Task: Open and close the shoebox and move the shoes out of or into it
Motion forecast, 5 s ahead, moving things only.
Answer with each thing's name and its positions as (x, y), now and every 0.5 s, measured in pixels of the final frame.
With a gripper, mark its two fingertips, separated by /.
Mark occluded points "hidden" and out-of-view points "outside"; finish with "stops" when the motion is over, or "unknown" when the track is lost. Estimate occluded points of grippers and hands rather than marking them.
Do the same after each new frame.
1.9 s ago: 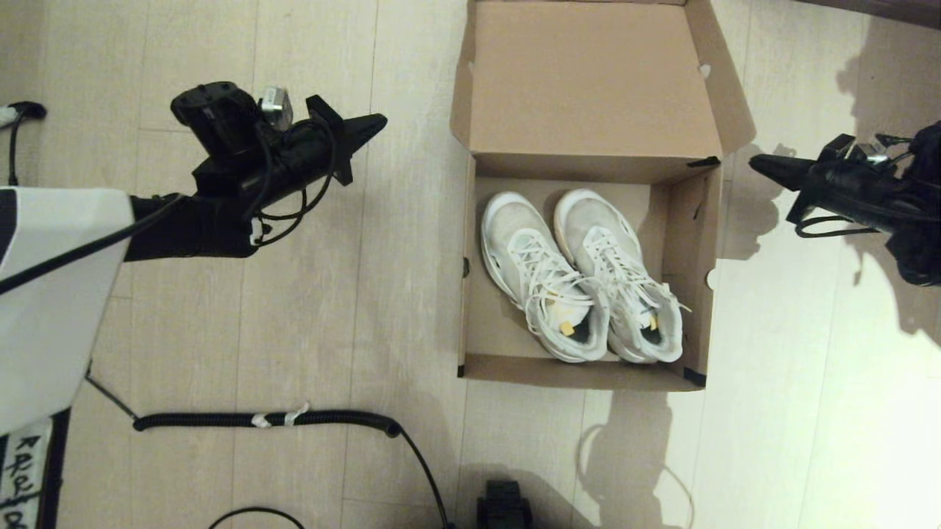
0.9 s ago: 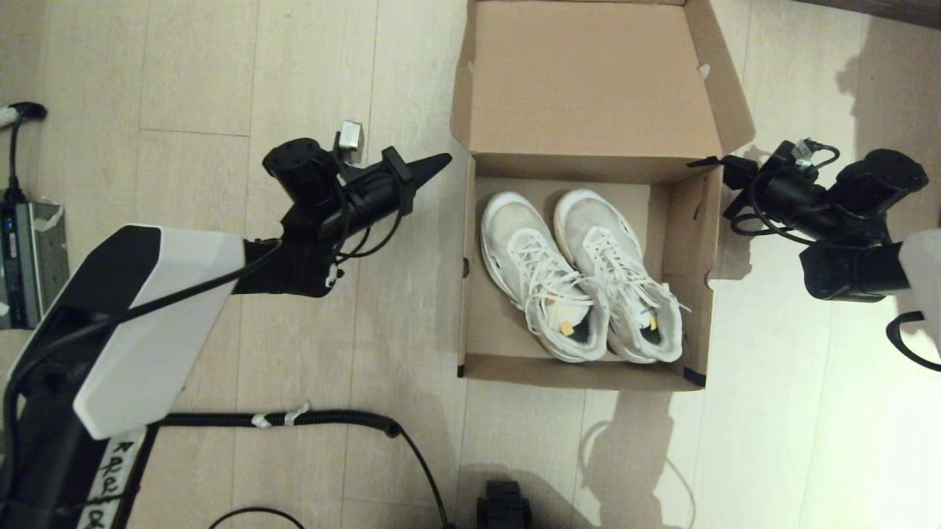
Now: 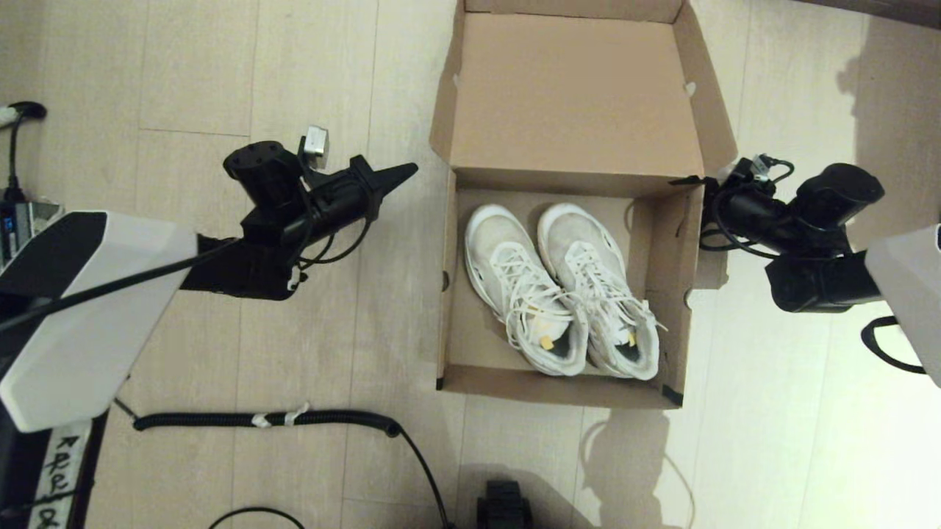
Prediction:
brown cardboard shoebox: (572, 193) (535, 215) (535, 215) (537, 204) (538, 192) (541, 181) (551, 168) (560, 155) stops
white sneaker: (525, 289) (494, 312) (494, 312) (494, 310) (494, 308) (494, 306) (494, 299) stops
white sneaker: (598, 291) (569, 309) (569, 309) (569, 308) (569, 306) (569, 305) (569, 299) stops
robot's left gripper: (413, 176)/(413, 175) (400, 165)/(400, 164) (405, 166)/(405, 165) (423, 167)/(424, 166) (427, 162)/(428, 162) (424, 147)/(425, 146) (427, 124)/(427, 123) (422, 92)/(422, 91) (417, 72)/(417, 71) (406, 44)/(406, 42) (411, 6)/(411, 4)
robot's right gripper: (663, 172)/(662, 174) (626, 181)/(625, 183) (645, 165)/(644, 167) (643, 160)/(642, 162) (642, 140)/(641, 142) (649, 116)/(648, 118) (663, 86)/(661, 89) (686, 45)/(684, 48) (709, 9)/(706, 12) outside outside

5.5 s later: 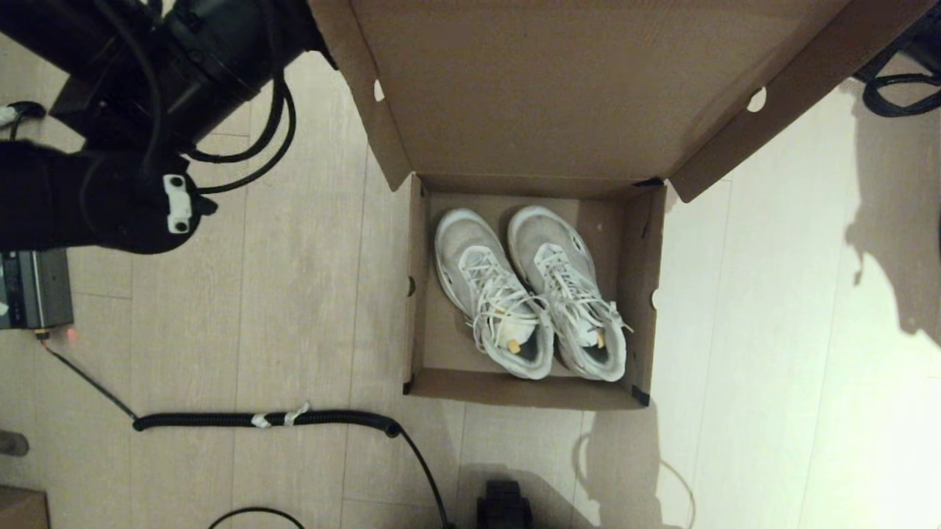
brown cardboard shoebox: (569, 154) (579, 160) (576, 159) (571, 155) (547, 165) (549, 180) (550, 200) (551, 281) (525, 304) stops
robot's left gripper: outside outside outside outside outside outside (362, 28)/(362, 25) (362, 116)/(362, 113) (316, 183)/(314, 179) (344, 229)/(345, 228) (368, 338)/(370, 339)
robot's right gripper: outside outside outside outside outside (904, 1)/(899, 9) outside outside outside (822, 153)/(818, 157) (727, 283)/(727, 283)

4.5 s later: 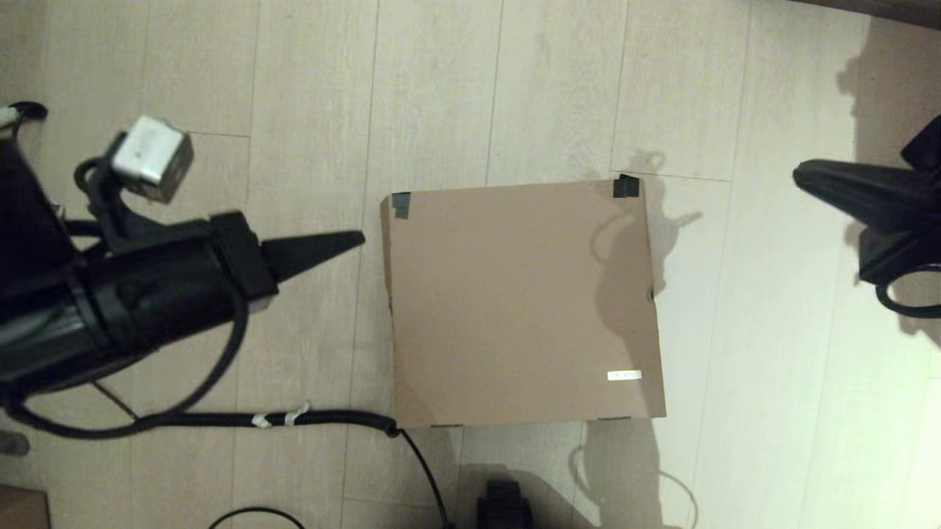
brown cardboard shoebox: (525, 304) (525, 304) (522, 304) (518, 303) (520, 301) (538, 277) (540, 242) stops
robot's left gripper: (348, 243)/(349, 242) (368, 339)/(370, 340) (346, 298)/(348, 298) (344, 259)/(346, 259) (399, 242)/(401, 242) (419, 221)/(421, 221) (401, 192)/(403, 191) (353, 195)/(355, 194) (239, 207)/(241, 207) (69, 450)/(73, 450) outside
robot's right gripper: (810, 165)/(807, 169) (725, 285)/(725, 286) (702, 284)/(704, 285) (640, 270)/(642, 270) (642, 267)/(644, 267) (655, 245)/(657, 245) (661, 201)/(663, 202) (705, 210)/(707, 211) (819, 250)/(822, 251) outside outside

